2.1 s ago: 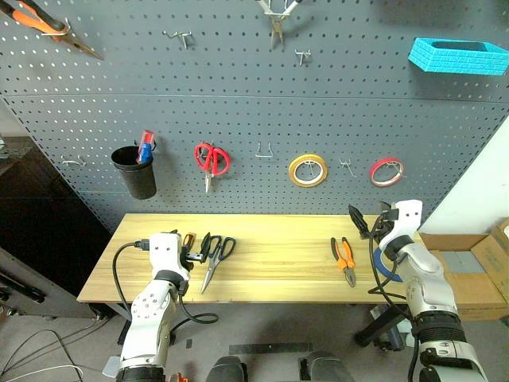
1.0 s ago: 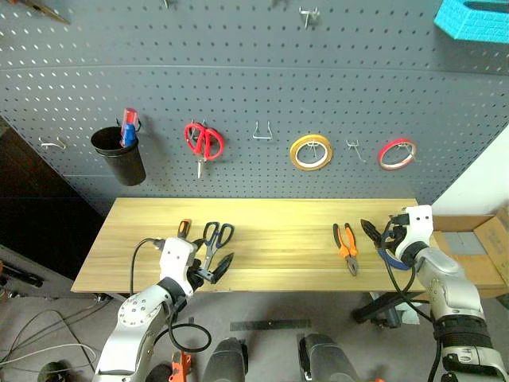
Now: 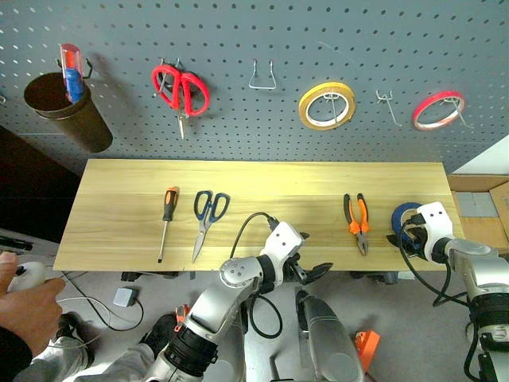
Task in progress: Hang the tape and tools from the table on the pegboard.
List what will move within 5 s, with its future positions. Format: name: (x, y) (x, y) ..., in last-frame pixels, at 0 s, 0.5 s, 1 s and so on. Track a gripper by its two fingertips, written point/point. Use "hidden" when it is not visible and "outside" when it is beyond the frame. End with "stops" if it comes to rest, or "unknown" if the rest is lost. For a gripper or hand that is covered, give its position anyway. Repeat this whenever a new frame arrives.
blue tape roll: (410, 220) (424, 195) (440, 162) (425, 132) (391, 117) (375, 112) (366, 106) (366, 105) (370, 106) (374, 107) (375, 106)
orange and black pliers: (357, 223) (359, 222) (361, 222) (356, 219) (355, 219) (353, 218) (350, 216) (352, 217) (354, 219) (356, 220) (315, 156)
left gripper: (309, 236)/(333, 264) (298, 217)/(323, 245) (285, 198)/(312, 223) (285, 195)/(312, 221) (283, 195)/(310, 221) (279, 206)/(304, 233) (276, 222)/(298, 252) (275, 233)/(296, 264) (271, 232)/(293, 261) (267, 230)/(290, 258) (242, 197)/(272, 221)
right gripper: (387, 236)/(409, 225) (398, 207)/(412, 202) (406, 169)/(420, 169) (388, 143)/(404, 142) (360, 131)/(376, 129) (350, 160)/(368, 155) (345, 199)/(367, 191) (344, 212)/(365, 206) (344, 204)/(361, 200) (344, 196)/(357, 194) (304, 156)/(324, 149)

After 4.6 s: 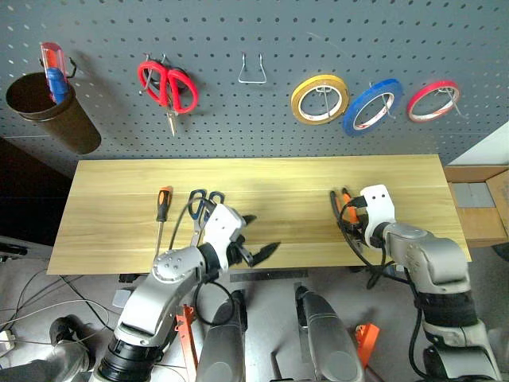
blue tape roll: (372, 107) (377, 106) (381, 105) (383, 105) (385, 106) (385, 105) (382, 104) (382, 105) (381, 105) (381, 105) (374, 105)
orange and black pliers: (345, 216) (305, 135) (264, 53) (243, 12) (251, 13) (264, 16) (265, 23) (264, 32) (262, 40) (264, 48) (258, 51)
left gripper: (256, 217)/(281, 243) (237, 190)/(269, 213) (217, 162)/(256, 184) (206, 140)/(252, 163) (195, 132)/(246, 153) (191, 141)/(241, 160) (186, 145)/(236, 162) (187, 149)/(236, 166) (177, 175)/(224, 186) (165, 208)/(208, 212) (173, 223)/(202, 227)
right gripper: (339, 218)/(351, 214) (292, 133)/(314, 125) (245, 48)/(277, 36) (220, 5)/(258, 0) (230, 7)/(266, 0) (244, 9)/(279, 1) (246, 21)/(281, 6) (244, 29)/(278, 14) (257, 86)/(292, 66) (275, 153)/(312, 128) (270, 210)/(294, 182)

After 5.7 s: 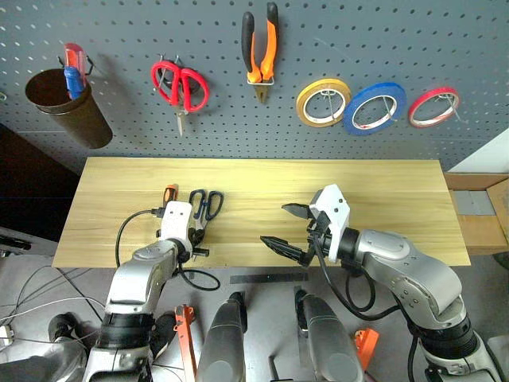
blue-handled scissors: (203, 220) (199, 166) (187, 116) (164, 112) (174, 116) (176, 107) (174, 102) (179, 101) stops
orange and black screwdriver: (166, 220) (165, 219) (165, 218) (165, 217) (164, 218) (165, 218) (164, 218) (164, 218) (161, 217) (128, 182) (95, 109)
left gripper: (191, 228)/(201, 230) (190, 185)/(201, 188) (178, 144)/(192, 148) (158, 138)/(173, 141) (170, 140)/(185, 143) (152, 185)/(178, 187) (143, 211)/(173, 213) (154, 205)/(179, 207) (159, 203)/(171, 204) (122, 169)/(136, 169) (83, 95)/(103, 96)
right gripper: (260, 237)/(282, 207) (265, 215)/(288, 185) (266, 164)/(295, 134) (264, 152)/(294, 121) (261, 154)/(291, 123) (259, 167)/(287, 137) (252, 197)/(277, 166) (248, 218)/(269, 185) (249, 220)/(269, 186) (243, 201)/(264, 166) (237, 186)/(260, 150)

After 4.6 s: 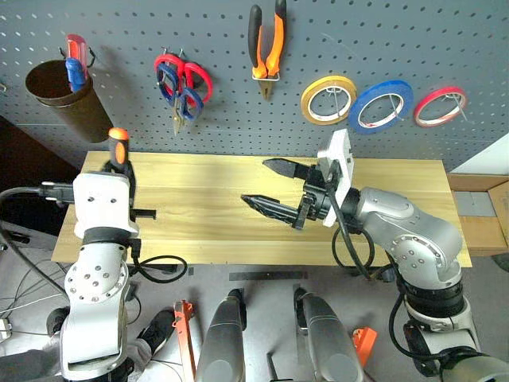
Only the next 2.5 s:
orange and black screwdriver: (120, 174) (89, 92) (57, 17) (31, 14) (8, 46) (33, 59)
left gripper: (113, 161)/(128, 161) (75, 79)/(97, 80) (39, 5)/(65, 5) (22, 0)/(38, 0) outside (0, 36)/(45, 8)
right gripper: (241, 196)/(262, 162) (235, 184)/(259, 148) (234, 180)/(258, 143) (233, 186)/(255, 149) (233, 188)/(255, 152) (234, 191)/(255, 153)

